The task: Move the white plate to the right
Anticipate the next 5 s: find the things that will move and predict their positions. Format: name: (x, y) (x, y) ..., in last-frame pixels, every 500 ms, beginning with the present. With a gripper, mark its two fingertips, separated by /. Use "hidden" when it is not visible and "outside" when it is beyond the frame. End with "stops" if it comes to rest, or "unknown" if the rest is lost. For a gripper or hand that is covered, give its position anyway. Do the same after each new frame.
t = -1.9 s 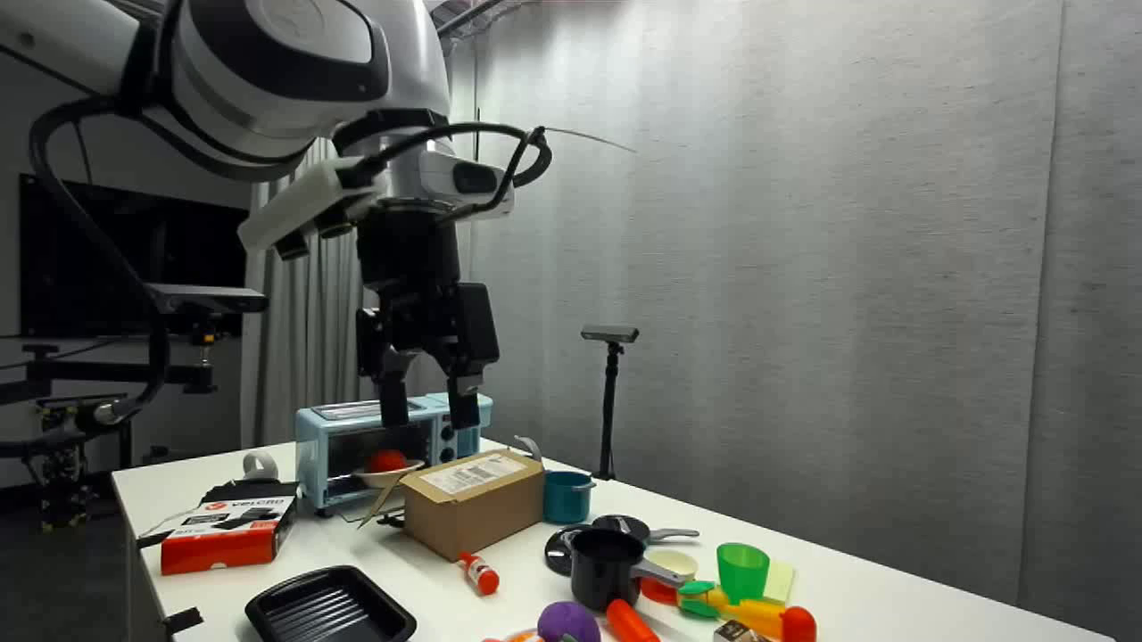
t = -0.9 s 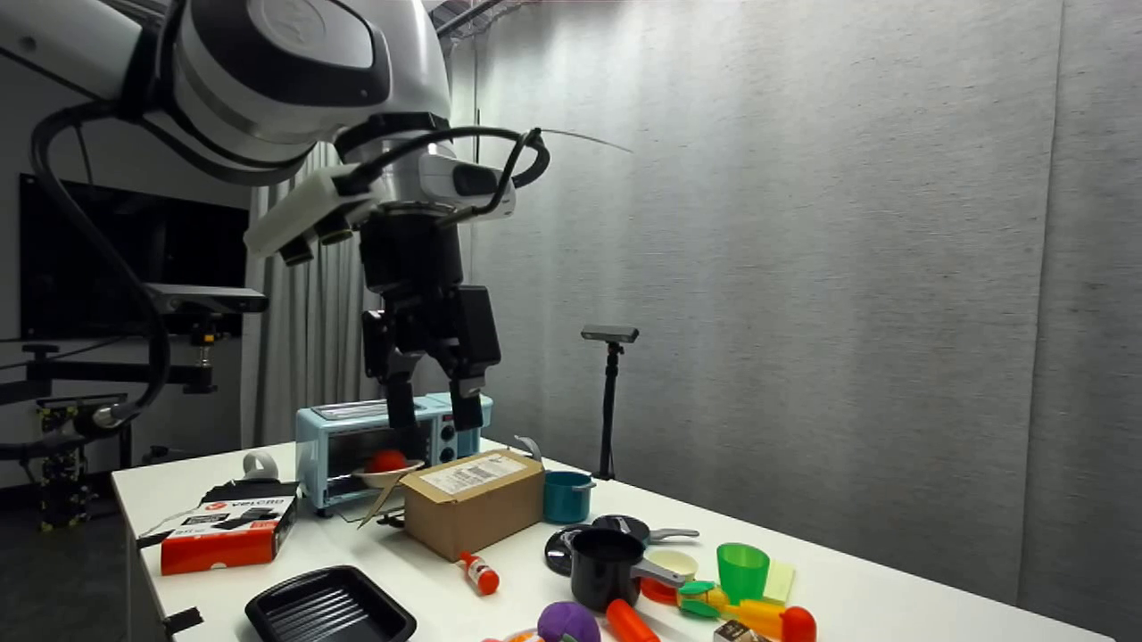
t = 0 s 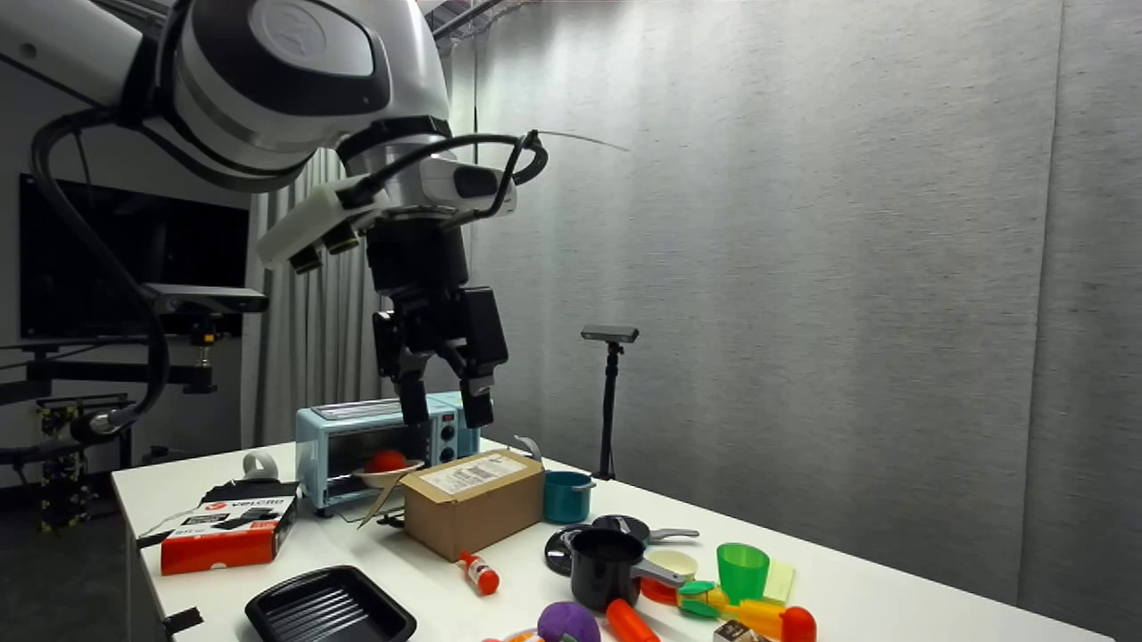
gripper: (481, 423)/(422, 422) (481, 423)/(422, 422) (481, 423)/(422, 422) (478, 435)/(420, 432) (473, 519)/(424, 496) (468, 583)/(428, 554) (470, 577)/(429, 548) (475, 578)/(439, 548) (487, 607)/(451, 579) (469, 635)/(433, 602) outside/(458, 624)

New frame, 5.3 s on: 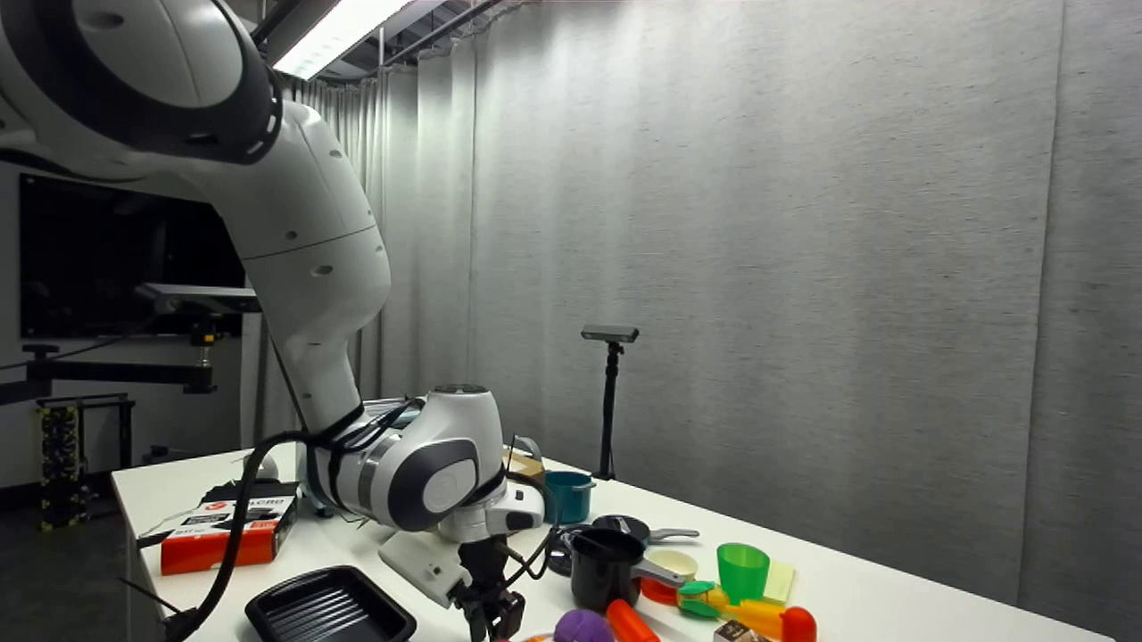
purple plush toy: (583, 633) (617, 638) hidden hidden hidden hidden hidden hidden hidden hidden hidden
gripper: outside/(478, 637) outside outside outside outside outside outside outside outside outside outside

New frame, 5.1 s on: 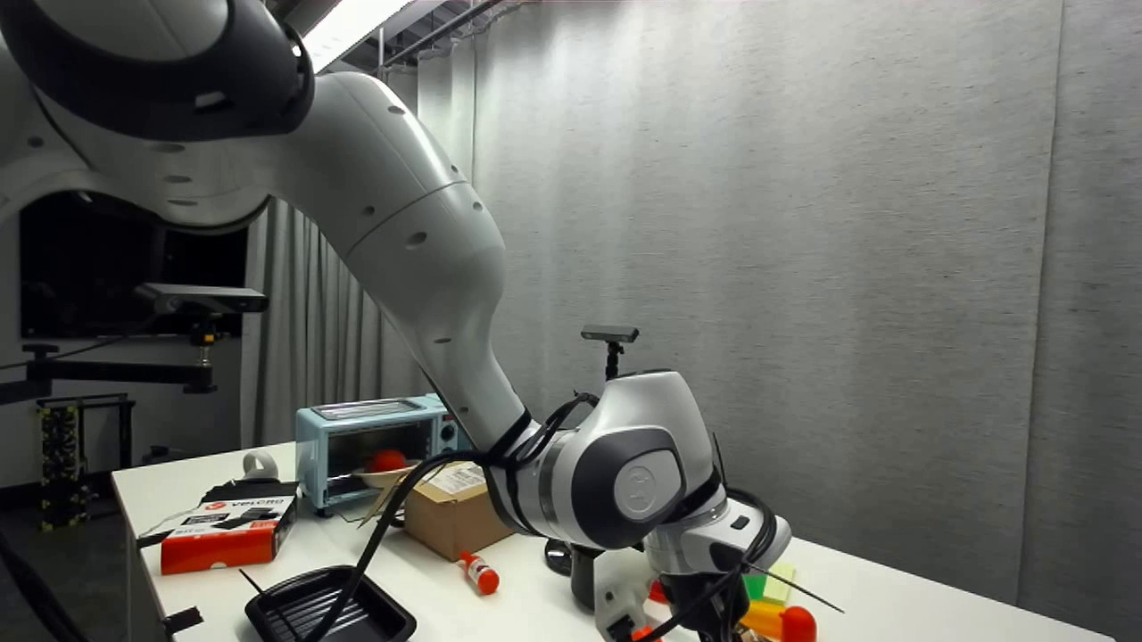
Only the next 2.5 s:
gripper: outside outside outside outside outside (717, 550)/(716, 550)

